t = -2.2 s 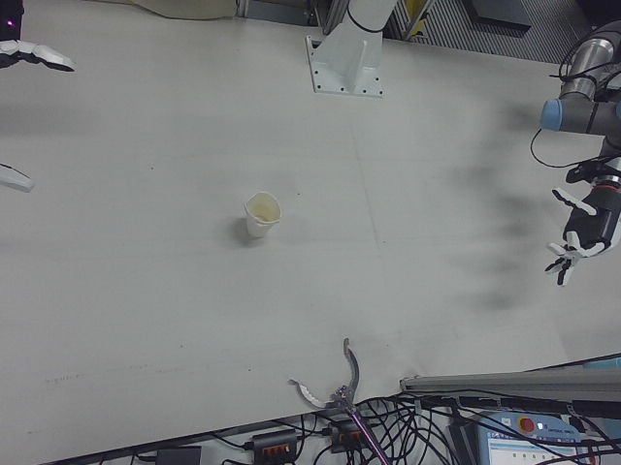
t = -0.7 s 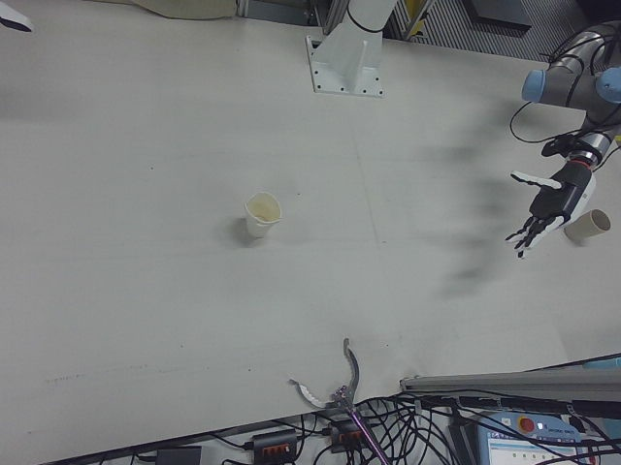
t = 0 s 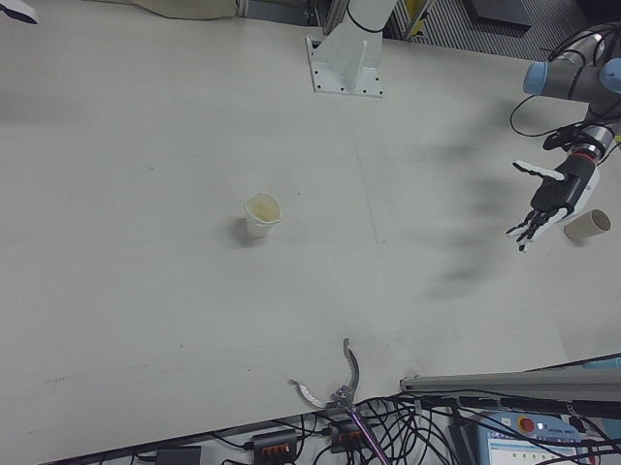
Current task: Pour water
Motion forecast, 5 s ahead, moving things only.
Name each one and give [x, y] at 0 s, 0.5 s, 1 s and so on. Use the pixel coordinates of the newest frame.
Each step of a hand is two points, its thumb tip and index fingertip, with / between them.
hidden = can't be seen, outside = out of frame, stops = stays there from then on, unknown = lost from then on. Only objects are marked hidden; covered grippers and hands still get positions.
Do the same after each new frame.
left robot hand: [38, 21]/[0, 128] outside outside [29, 40]/[0, 147] [28, 82]/[0, 182] [34, 98]/[0, 195] [40, 114]/[0, 207] [45, 118]/[6, 210] [49, 119]/[12, 212] [53, 121]/[18, 213] [53, 125]/[18, 216]
right robot hand: [513, 163]/[506, 233] [542, 154]/[540, 231] [561, 148]/[563, 230] outside outside outside [609, 189]/[619, 247] [601, 192]/[619, 249] [592, 195]/[619, 252] [582, 199]/[619, 255] [575, 201]/[611, 257]

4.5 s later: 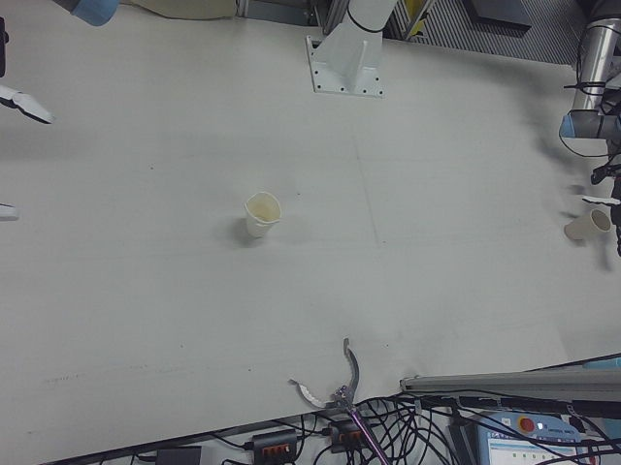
beige paper cup with round rim: [587, 225] [587, 225] [587, 225] [587, 225] [591, 219] [596, 213] [600, 207] [601, 197] stops
left robot hand: [53, 121]/[18, 213] [53, 125]/[18, 216] [53, 124]/[18, 217] [53, 121]/[17, 216] [56, 122]/[20, 219] [59, 124]/[23, 222] [69, 128]/[33, 227] [147, 164]/[113, 259] [224, 192]/[193, 278] [274, 186]/[253, 251] [271, 190]/[247, 253]
right robot hand: [582, 199]/[619, 255] [575, 201]/[611, 257] [568, 204]/[605, 258] [561, 208]/[599, 259] [566, 210]/[594, 246] [571, 211]/[588, 232] [576, 211]/[583, 219] [578, 203]/[584, 210] stops

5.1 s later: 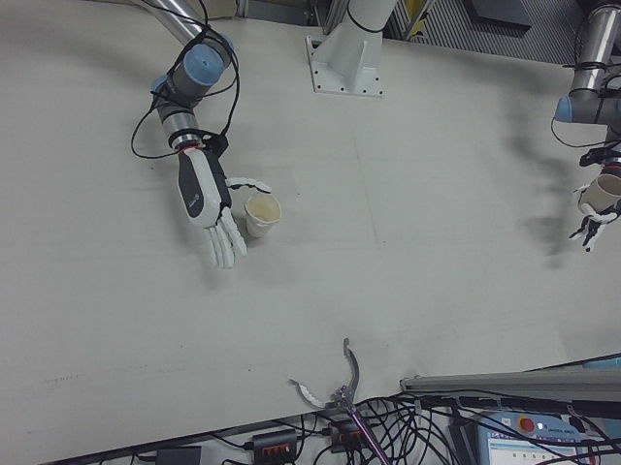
cream paper cup with dented rim: [262, 214] [263, 213] [264, 213] [263, 213] [263, 212] [264, 211] [265, 210] [267, 208] [270, 201] [272, 193] [284, 178]
beige paper cup with round rim: [601, 194] [600, 195] [600, 195] [600, 195] [601, 195] [601, 195] [601, 194] [601, 193] [598, 191] [595, 189] [524, 182]
left robot hand: [271, 191]/[245, 254] [278, 194]/[254, 257] [284, 193]/[262, 256] [289, 188]/[269, 251] [289, 188]/[270, 249] [286, 190]/[267, 250] [282, 192]/[269, 248] [279, 192]/[274, 245] [279, 183]/[286, 234] [280, 174]/[298, 224] [293, 160]/[317, 205]
right robot hand: [575, 201]/[582, 206] [574, 202]/[581, 208] [574, 202]/[581, 208] [575, 202]/[582, 207] [575, 201]/[582, 207] [575, 201]/[582, 207] [575, 201]/[583, 207] [575, 200]/[583, 206] [572, 197]/[578, 204] [568, 194]/[574, 201] [499, 191]/[503, 198]

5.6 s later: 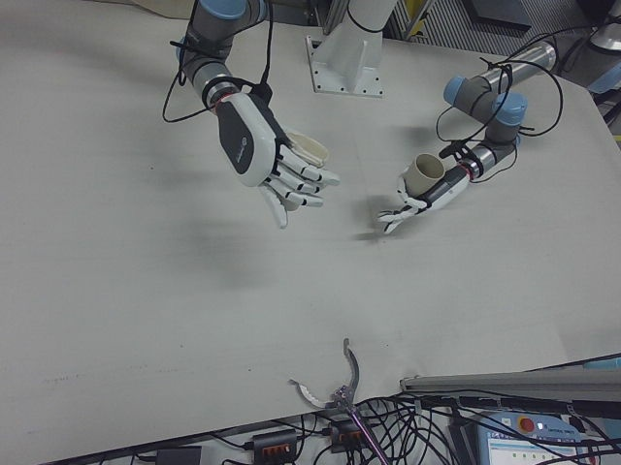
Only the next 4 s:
cream paper cup with dented rim: [301, 158] [329, 144] [357, 130] [376, 115] [366, 106] [336, 108] [305, 113] [270, 154] [235, 195]
beige paper cup with round rim: [423, 174] [401, 162] [380, 150] [368, 141] [415, 153] [518, 185] [612, 215] [615, 218] [619, 220]
left robot hand: [310, 142]/[340, 181] [343, 132]/[369, 168] [375, 121]/[398, 154] [398, 108]/[422, 139] [388, 98]/[415, 132] [357, 96]/[381, 140] [325, 98]/[346, 152] [291, 139]/[302, 195] [257, 181]/[257, 238]
right robot hand: [400, 186]/[402, 195] [380, 172]/[384, 181] [360, 158]/[367, 167] [350, 149]/[358, 159] [398, 162]/[405, 172] [498, 193]/[505, 202] [589, 221]/[596, 229] [595, 221]/[601, 229] [600, 221]/[606, 230]

